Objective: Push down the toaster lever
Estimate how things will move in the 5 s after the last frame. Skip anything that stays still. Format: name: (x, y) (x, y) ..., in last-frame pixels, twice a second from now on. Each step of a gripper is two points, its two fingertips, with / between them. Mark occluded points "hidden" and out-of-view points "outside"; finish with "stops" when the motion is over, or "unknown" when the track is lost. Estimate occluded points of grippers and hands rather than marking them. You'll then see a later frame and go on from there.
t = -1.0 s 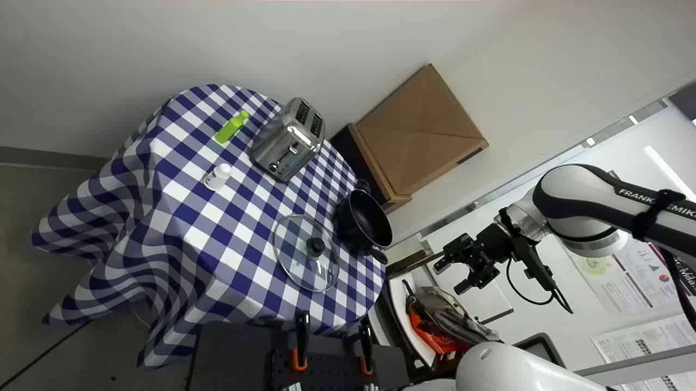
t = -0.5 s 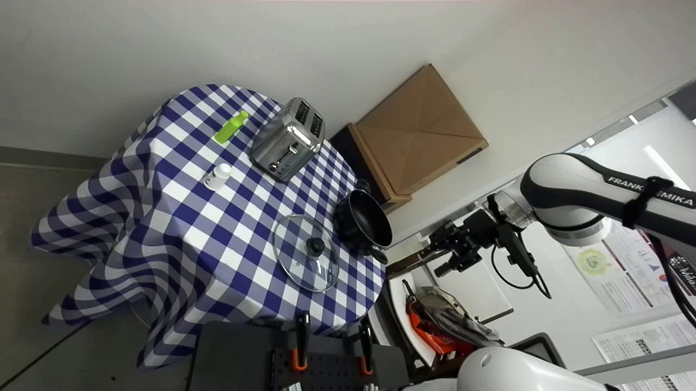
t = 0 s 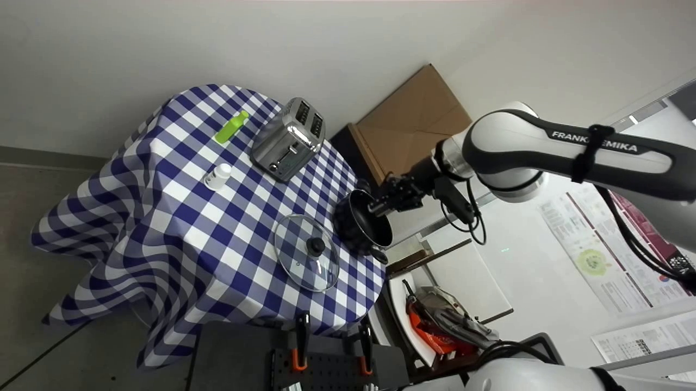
toaster lever: (294, 150) (294, 150) (294, 150) (294, 150) (293, 150) (288, 154) (281, 160) stops
gripper: (375, 211)/(369, 207) (332, 179)/(332, 179) (313, 163)/(313, 163) (300, 145)/(299, 145) (292, 150)/(292, 149) (289, 150)/(288, 150) (281, 162)/(281, 162) (280, 162)/(280, 161) (278, 172)/(278, 171) (317, 198)/(317, 198) (354, 219)/(351, 216)

